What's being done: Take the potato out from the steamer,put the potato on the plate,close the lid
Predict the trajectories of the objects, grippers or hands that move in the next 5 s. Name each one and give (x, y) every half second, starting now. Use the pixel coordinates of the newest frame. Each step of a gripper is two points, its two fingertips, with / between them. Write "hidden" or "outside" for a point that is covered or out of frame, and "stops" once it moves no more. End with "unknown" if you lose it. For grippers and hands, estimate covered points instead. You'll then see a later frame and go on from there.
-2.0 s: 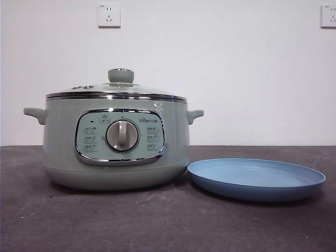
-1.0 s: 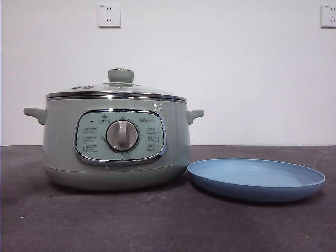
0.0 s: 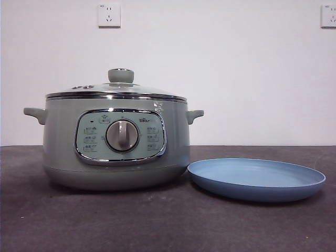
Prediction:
glass lid with knob: (117, 88) (117, 88) (117, 88) (117, 88) (117, 88) (117, 88) (117, 88) (115, 80) (79, 33) (34, 1) hidden
left gripper: outside outside outside (53, 13)/(55, 9) (93, 45)/(118, 32) (108, 76)/(138, 68) (114, 83)/(133, 80) (113, 71)/(130, 68) (98, 36)/(116, 33) outside outside
right gripper: outside outside outside outside outside outside outside outside (287, 17)/(290, 19) (193, 40)/(202, 45) (107, 55)/(152, 75)

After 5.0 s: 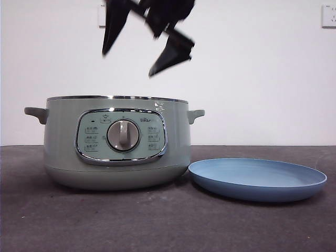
glass lid with knob: hidden hidden hidden hidden hidden hidden (36, 2) (56, 12) (99, 49) (118, 85) (118, 87)
orange-brown potato: hidden hidden hidden hidden (214, 38) (244, 132) (259, 161) (259, 167) (256, 167) stops
left gripper: outside outside outside outside outside outside outside outside (94, 35)/(115, 31) (115, 77)/(132, 74) (116, 82)/(133, 78)
right gripper: (103, 55)/(150, 76) (107, 115)/(151, 117) (107, 135)/(146, 135) (130, 97)/(165, 96) (193, 39)/(231, 36) (220, 133)/(260, 127) (234, 161)/(275, 158) (228, 165)/(278, 166) (241, 67)/(289, 77) (265, 0)/(310, 10) (265, 0)/(311, 13)

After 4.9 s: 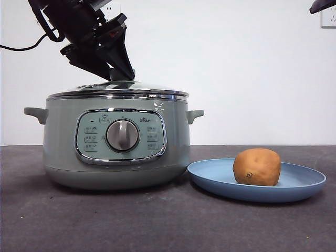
left gripper: (117, 82)/(133, 79) (114, 79)/(132, 76) (115, 82)/(132, 79) (112, 83)/(137, 79) (78, 27)/(102, 20) outside outside outside outside outside outside
right gripper: (265, 0)/(311, 13) (265, 0)/(311, 14) (265, 0)/(311, 14) (265, 1)/(314, 19) (265, 2)/(311, 38) (281, 11)/(301, 33) (290, 19)/(296, 25) stops

